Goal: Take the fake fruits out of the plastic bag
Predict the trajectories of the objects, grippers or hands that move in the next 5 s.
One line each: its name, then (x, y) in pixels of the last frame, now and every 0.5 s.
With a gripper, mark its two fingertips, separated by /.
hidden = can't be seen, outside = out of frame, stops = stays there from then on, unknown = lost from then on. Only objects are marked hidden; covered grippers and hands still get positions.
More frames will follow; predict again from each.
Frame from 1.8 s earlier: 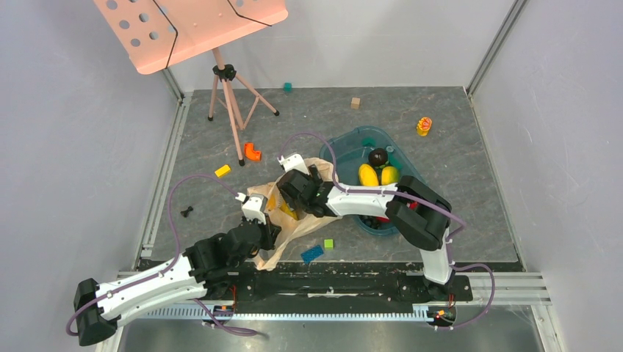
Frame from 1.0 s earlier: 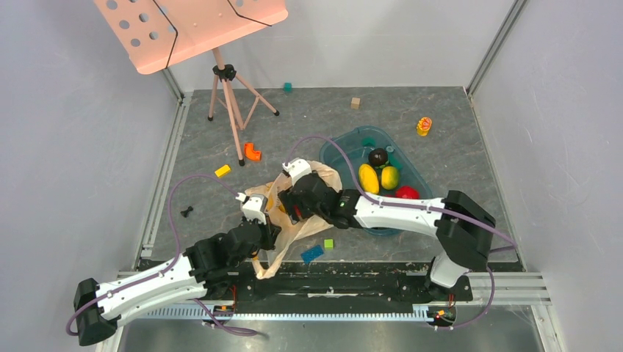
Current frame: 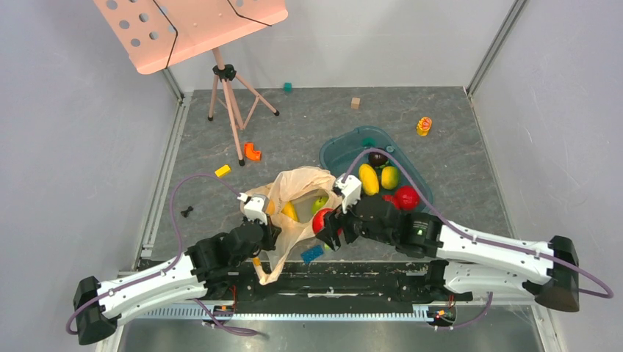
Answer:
red apple: (324, 222) (351, 205) (361, 184) (360, 173) (355, 172) stops
robot's left gripper: (280, 228)/(280, 228) (280, 228)/(280, 228) (280, 229)/(280, 229) (280, 229)/(280, 229) (280, 229)/(280, 229) (280, 229)/(280, 229) (280, 229)/(280, 229) (286, 219)/(291, 220) (298, 213)/(311, 218) (305, 202)/(323, 207) (307, 197)/(327, 203)
robot's right gripper: (317, 233)/(335, 217) (346, 212)/(367, 201) (360, 194)/(381, 187) (347, 166)/(367, 160) (345, 172)/(364, 165) (343, 171)/(367, 162) (352, 163)/(379, 153) (338, 202)/(356, 186) (329, 206)/(342, 196) (339, 207)/(343, 205) (339, 206)/(342, 204)

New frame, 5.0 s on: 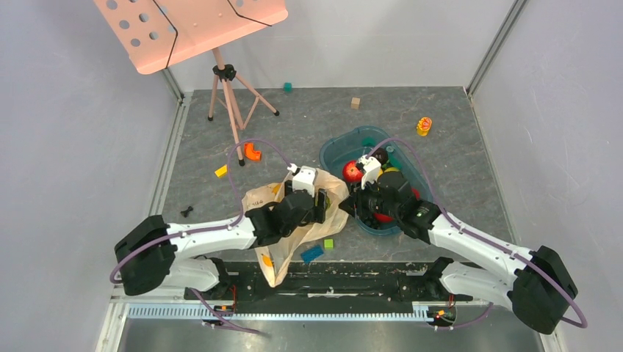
green pear: (321, 205) (322, 206) (323, 201) (325, 196) (329, 197) (334, 198) (336, 193) (349, 175) (368, 157) (367, 154) (362, 154)
robot's left gripper: (306, 198)/(326, 203) (316, 199)/(327, 202) (314, 195)/(324, 198) (314, 182)/(323, 185) (322, 186)/(331, 191) (325, 188)/(333, 192) (327, 185)/(335, 190) (294, 174)/(321, 182) (276, 186)/(303, 192) (273, 190)/(299, 197) (274, 194)/(299, 201)
robot's right gripper: (339, 206)/(342, 204) (339, 207)/(342, 205) (337, 206)/(348, 199) (335, 218)/(347, 194) (331, 208)/(344, 178) (322, 210)/(334, 181) (320, 208)/(330, 186) (331, 186)/(347, 171) (357, 167)/(377, 161) (357, 159)/(377, 155) (351, 153)/(370, 149)

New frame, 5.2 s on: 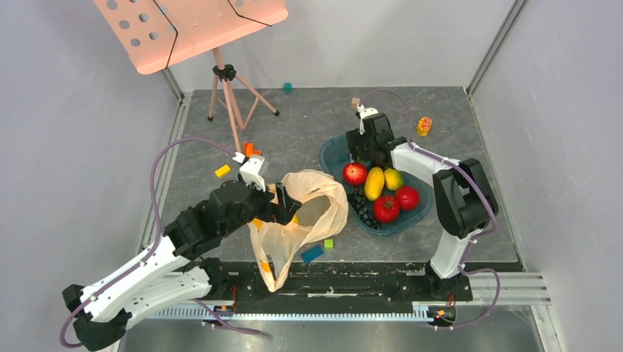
long yellow fruit: (290, 213) (290, 213) (290, 213) (290, 213) (290, 213) (290, 213) (288, 212) (287, 211) (288, 209) (288, 207) (303, 211)
robot's left gripper: (275, 195)/(300, 202) (277, 196)/(301, 204) (276, 197)/(301, 205) (263, 199)/(290, 205) (269, 204)/(277, 206) (270, 202)/(270, 202) (264, 206)/(264, 206) stops
robot's right gripper: (352, 156)/(371, 152) (351, 156)/(374, 151) (362, 150)/(386, 145) (338, 187)/(359, 171) (317, 232)/(327, 214) (298, 227)/(302, 223) (284, 213)/(290, 210) (276, 209)/(294, 203) (273, 213)/(289, 206) (284, 211)/(293, 207) (303, 209)/(314, 204)

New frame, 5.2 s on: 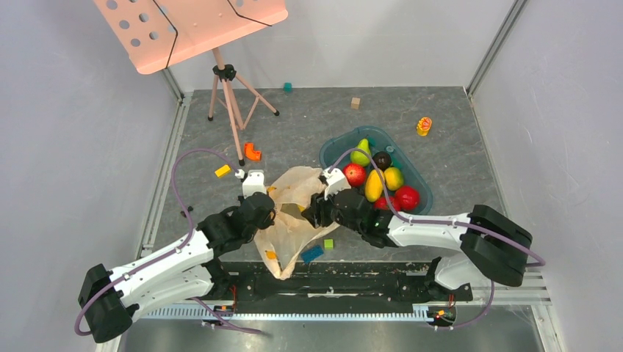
long yellow fruit: (308, 213) (298, 218) (307, 191) (353, 184) (373, 193) (373, 200) stops
robot's left gripper: (267, 208)/(267, 208) (271, 208)/(271, 208) (271, 208)/(271, 208) (269, 208)/(269, 208) (268, 209)/(268, 209) (268, 209)/(268, 209) (271, 208)/(271, 208) (271, 208)/(271, 208) (258, 196)/(278, 196) (248, 191)/(274, 184) (260, 197)/(278, 193)
robot's right gripper: (303, 212)/(313, 206) (286, 218)/(293, 208) (300, 194)/(309, 184) (359, 177)/(371, 174) (365, 194)/(377, 192) (362, 196)/(384, 192) (353, 191)/(367, 184) (305, 227)/(311, 220) (295, 212)/(303, 207) stops

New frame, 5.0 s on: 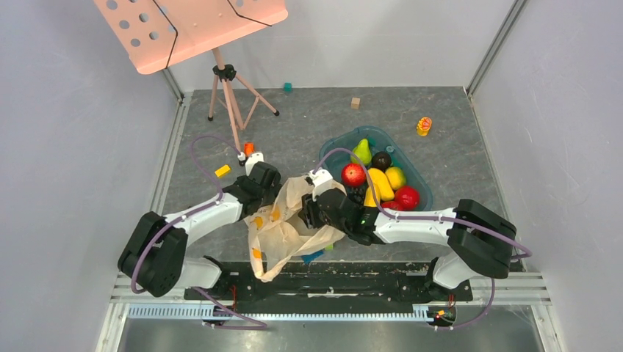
round yellow fruit: hidden (288, 216) (288, 225) (290, 230) (297, 229) (315, 225) (323, 223) (329, 220) (340, 199) (371, 186) (391, 191)
blue brick: (312, 254) (312, 254) (312, 255) (314, 257) (316, 260) (318, 265) stops
robot's left gripper: (258, 198)/(279, 193) (276, 199)/(277, 199) (279, 205)/(279, 205) (284, 211)/(284, 211) (287, 211)/(287, 211) (282, 209)/(282, 209) (279, 209)/(279, 209) (278, 209)/(278, 209) (267, 210)/(267, 210) (256, 207)/(256, 207) (259, 204)/(259, 204)
robot's right gripper: (299, 213)/(307, 208) (302, 218)/(312, 212) (283, 233)/(299, 220) (277, 229)/(295, 219) (279, 225)/(290, 217) (302, 217)/(314, 208) (316, 217)/(328, 207) (316, 217)/(325, 205) (322, 200)/(332, 189) (366, 161)/(383, 159) (383, 180)/(400, 180)

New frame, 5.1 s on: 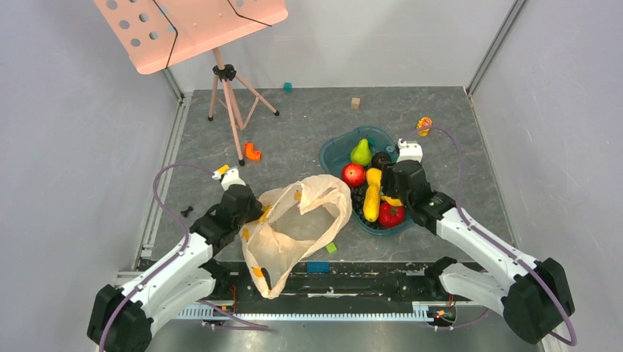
robot's left gripper: (260, 204)/(260, 204) (263, 203)/(263, 203) (271, 188)/(271, 188) (277, 182)/(277, 182) (278, 189)/(278, 189) (279, 192)/(279, 192) (279, 192)/(279, 192) (282, 193)/(282, 193) (282, 196)/(282, 196) (282, 198)/(282, 198) (282, 201)/(282, 201)
robot's right gripper: (383, 181)/(400, 180) (378, 180)/(402, 180) (378, 167)/(407, 165) (373, 167)/(398, 160) (335, 198)/(348, 180) (286, 258)/(291, 241) (292, 236)/(300, 225) (299, 230)/(311, 211) (296, 229)/(311, 206) (297, 232)/(310, 210) (297, 226)/(308, 209)

